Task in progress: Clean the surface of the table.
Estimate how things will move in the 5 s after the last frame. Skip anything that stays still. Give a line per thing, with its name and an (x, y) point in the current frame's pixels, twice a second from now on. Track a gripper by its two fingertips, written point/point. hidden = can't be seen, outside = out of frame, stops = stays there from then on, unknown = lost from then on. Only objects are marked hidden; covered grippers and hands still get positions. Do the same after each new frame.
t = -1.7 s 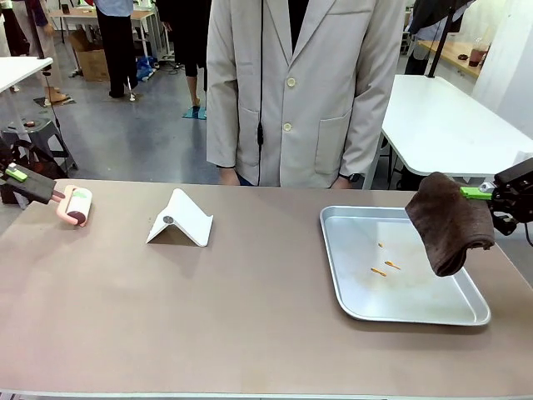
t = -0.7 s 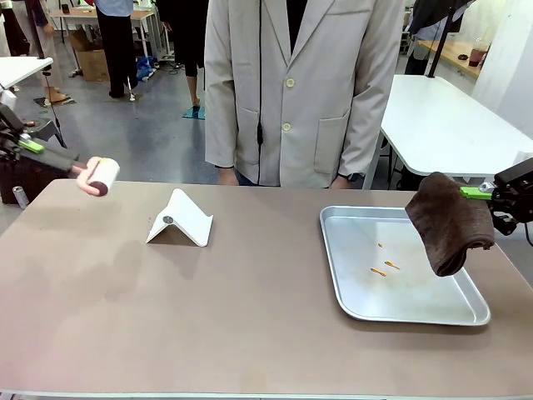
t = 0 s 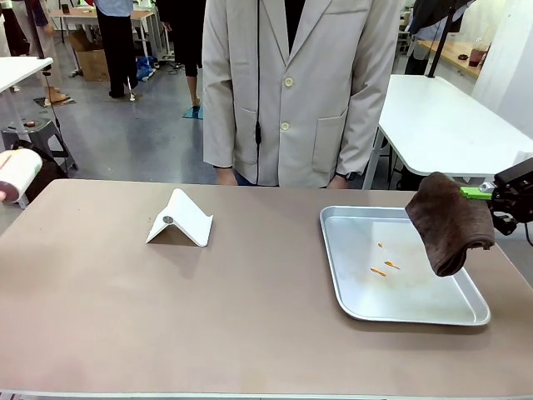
pink lint roller with black handle: (7, 172) (5, 182) (4, 193) stops
brown cloth: (448, 221) (448, 221) (448, 221) (448, 221) (448, 221) (450, 226) (452, 233) (452, 243) (439, 249) (423, 257) (408, 258)
robot's right gripper: (460, 199)/(462, 195) (460, 199)/(462, 195) (460, 199)/(462, 195) (460, 199)/(462, 195) (460, 199)/(462, 195) (446, 218)/(446, 215) (454, 220)/(451, 219) (454, 234)/(450, 234) (435, 240)/(432, 239) (409, 253)/(406, 252) (390, 255)/(387, 253)

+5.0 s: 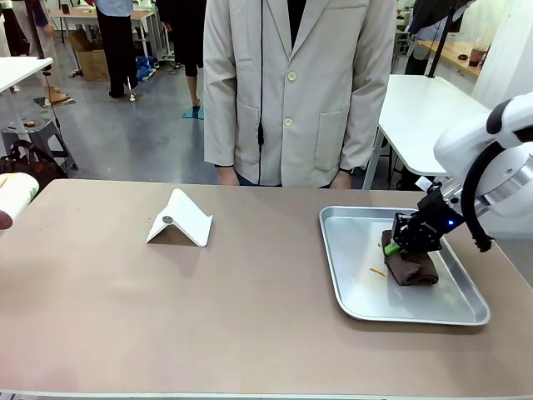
brown cloth: (408, 258) (382, 258) (361, 259) (354, 258) (354, 258) (374, 256) (391, 253) (403, 245) (413, 218) (463, 210) (492, 217)
robot's right gripper: (390, 255)/(387, 253) (364, 255)/(362, 253) (340, 256)/(338, 254) (333, 252)/(331, 250) (335, 254)/(333, 252) (354, 254)/(351, 252) (387, 253)/(385, 251) (399, 233)/(397, 231) (414, 201)/(415, 197) (475, 189)/(477, 185) (521, 197)/(524, 192)

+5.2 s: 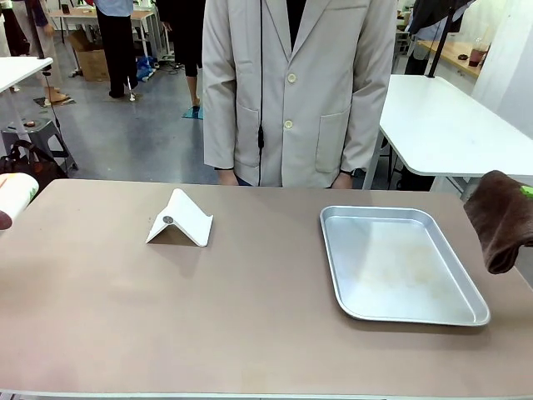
pink lint roller with black handle: (3, 197) (3, 197) (3, 197) (4, 197) (18, 187) (62, 171) (145, 180) (168, 190) (168, 194) (179, 194) (197, 192)
brown cloth: (503, 219) (504, 219) (504, 219) (504, 219) (477, 204) (399, 175) (314, 206) (298, 220) (298, 224) (286, 228) (266, 233)
robot's left gripper: outside outside outside outside outside (14, 147)/(13, 156) (121, 157)/(115, 164) (142, 172)/(136, 179) (142, 173)/(136, 179) (164, 176)/(157, 182) (176, 172)/(170, 177)
robot's right gripper: (519, 198)/(522, 193) (519, 198)/(522, 193) (519, 198)/(522, 193) (519, 198)/(522, 193) (495, 184)/(497, 180) (396, 153)/(397, 148) (310, 182)/(308, 178) (295, 208)/(293, 205) (296, 206)/(295, 202) (285, 211)/(283, 208) (264, 216)/(262, 214)

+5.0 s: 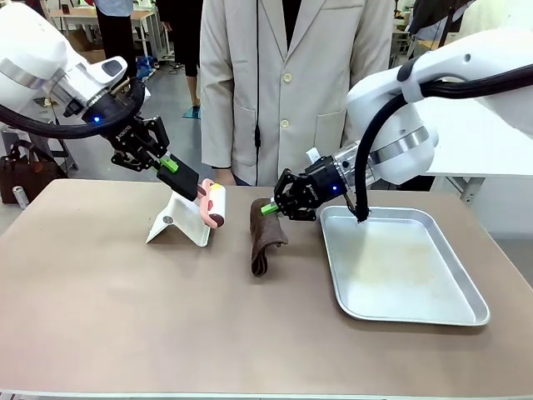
pink lint roller with black handle: (197, 192) (188, 201) (186, 204) stops
brown cloth: (266, 233) (266, 235) (265, 237) (265, 238) (265, 239) (266, 240) (266, 240) (268, 243) (269, 246) (273, 249) (280, 251)
robot's left gripper: (176, 172)/(170, 177) (170, 182)/(164, 186) (170, 184)/(163, 188) (171, 186)/(164, 190) (173, 186)/(166, 190) (173, 187)/(166, 191) (170, 188)/(163, 192) (168, 190)/(161, 194) (166, 190)/(160, 195) (170, 182)/(147, 200) (165, 183)/(144, 199)
robot's right gripper: (264, 216)/(262, 214) (263, 220)/(261, 217) (263, 220)/(261, 217) (264, 220)/(262, 218) (265, 221)/(263, 218) (267, 221)/(265, 218) (268, 222)/(266, 219) (269, 225)/(268, 222) (272, 229)/(270, 226) (284, 239)/(266, 216) (287, 242)/(267, 217)

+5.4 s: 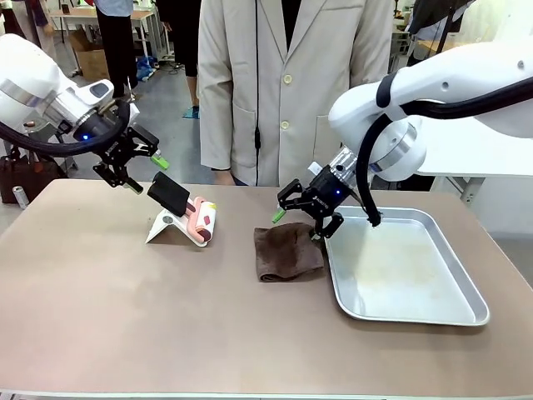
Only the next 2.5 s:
robot's left gripper: (167, 170)/(144, 192) (156, 163)/(137, 186) (107, 168)/(95, 197) (33, 175)/(37, 212) (1, 143)/(29, 189) (2, 143)/(29, 189)
robot's right gripper: (302, 243)/(274, 222) (314, 222)/(282, 206) (332, 215)/(303, 187) (400, 228)/(395, 184) (427, 219)/(440, 169) (423, 222)/(435, 173)

